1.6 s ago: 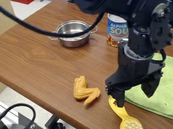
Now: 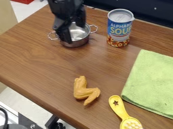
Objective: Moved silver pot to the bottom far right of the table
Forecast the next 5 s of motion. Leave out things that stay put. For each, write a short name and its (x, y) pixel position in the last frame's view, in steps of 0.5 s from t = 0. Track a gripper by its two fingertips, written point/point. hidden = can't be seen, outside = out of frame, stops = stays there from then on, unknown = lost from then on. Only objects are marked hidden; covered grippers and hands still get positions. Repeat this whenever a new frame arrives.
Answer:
silver pot: (74, 34) (74, 34) (74, 34) (73, 34) (72, 35) (70, 35) (58, 32) (48, 42) (39, 51) (35, 56) (35, 58)
black robot gripper: (70, 43)/(82, 27) (57, 44)/(65, 29) (59, 47)/(67, 35) (61, 51)/(67, 39) (64, 50)/(67, 43) (65, 49)/(67, 44) (55, 46)/(57, 42) (44, 57)/(46, 52) (33, 68)/(36, 62) (28, 72)/(32, 64) (27, 72)/(31, 61)

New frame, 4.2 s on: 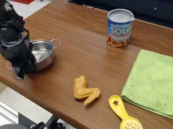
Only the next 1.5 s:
silver pot: (35, 55) (35, 57) (35, 59) (35, 61)
black robot gripper: (29, 72)/(32, 67) (28, 72)/(31, 63) (26, 72)/(31, 59) (25, 72)/(31, 56)

